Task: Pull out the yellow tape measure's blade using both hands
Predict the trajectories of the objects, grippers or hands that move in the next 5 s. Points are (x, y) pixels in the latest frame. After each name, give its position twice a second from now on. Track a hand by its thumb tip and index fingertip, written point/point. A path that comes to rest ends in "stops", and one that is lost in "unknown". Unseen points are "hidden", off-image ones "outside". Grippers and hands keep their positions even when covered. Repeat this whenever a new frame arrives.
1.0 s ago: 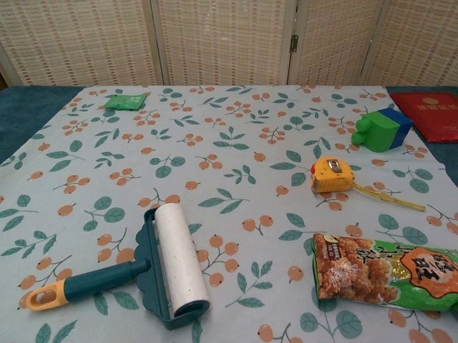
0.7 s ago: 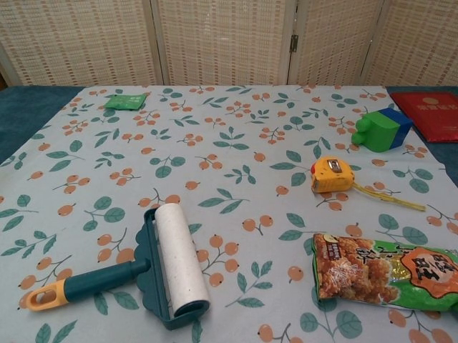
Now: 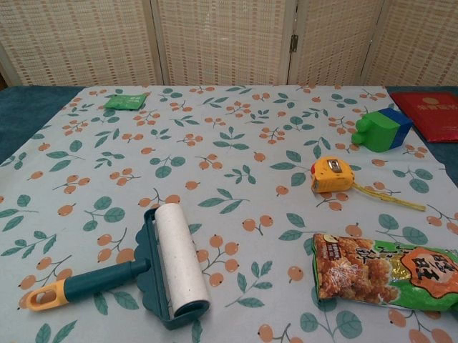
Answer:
yellow tape measure: (333, 176) (333, 176) (333, 176) (333, 176) (329, 166) (318, 141) (266, 115) (228, 108) (210, 112) (204, 117) (204, 118)
left robot hand: outside outside outside outside outside (0, 139)/(11, 57) (117, 131)/(142, 49) (157, 117)/(177, 31) (185, 115)/(202, 31) (196, 115)/(210, 34) (194, 113)/(205, 36)
right robot hand: outside (413, 172)/(372, 113) (359, 186)/(321, 140) (347, 191)/(312, 152) (337, 183)/(311, 152) (321, 159)/(303, 125) (265, 134)/(258, 96) (225, 128)/(223, 89) (208, 132)/(205, 92) (201, 137)/(198, 97) (201, 138)/(198, 99)

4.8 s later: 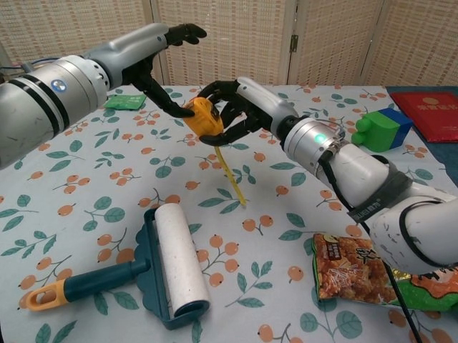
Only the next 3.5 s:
yellow tape measure: (203, 119) (205, 118) (208, 116) (209, 114) (211, 111) (214, 107) (235, 109) (279, 114)
left robot hand: (194, 114)/(206, 34) (193, 111)/(204, 39) (190, 100)/(200, 41) (191, 94)/(196, 64) (191, 89)/(192, 82) (189, 84)/(188, 79) (175, 69)/(173, 63) (128, 46)/(126, 39)
right robot hand: (200, 139)/(197, 99) (203, 138)/(199, 99) (207, 136)/(203, 97) (208, 134)/(205, 95) (209, 131)/(207, 93) (212, 127)/(210, 90) (235, 129)/(230, 93) (283, 134)/(275, 99)

